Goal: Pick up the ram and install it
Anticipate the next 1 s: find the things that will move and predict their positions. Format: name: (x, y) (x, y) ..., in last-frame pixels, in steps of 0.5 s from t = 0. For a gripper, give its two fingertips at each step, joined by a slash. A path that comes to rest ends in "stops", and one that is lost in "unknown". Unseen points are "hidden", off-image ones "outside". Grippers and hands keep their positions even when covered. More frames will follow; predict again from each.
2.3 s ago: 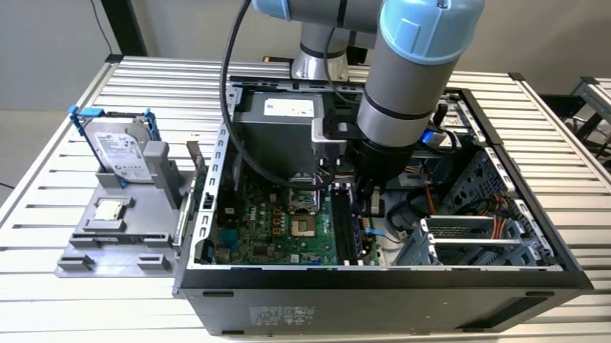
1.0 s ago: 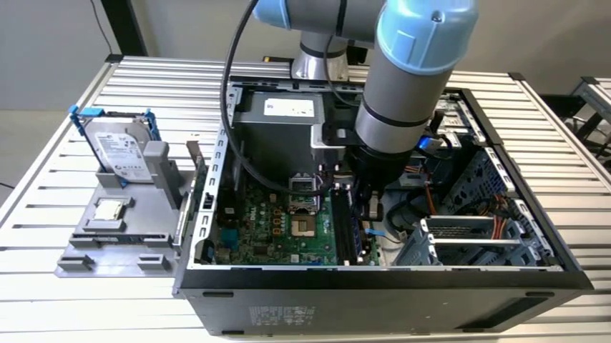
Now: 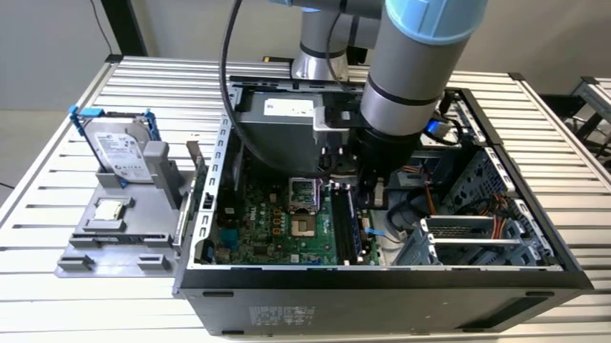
gripper: (360, 204)/(360, 204) (363, 195)/(363, 195) (364, 191)/(364, 191)

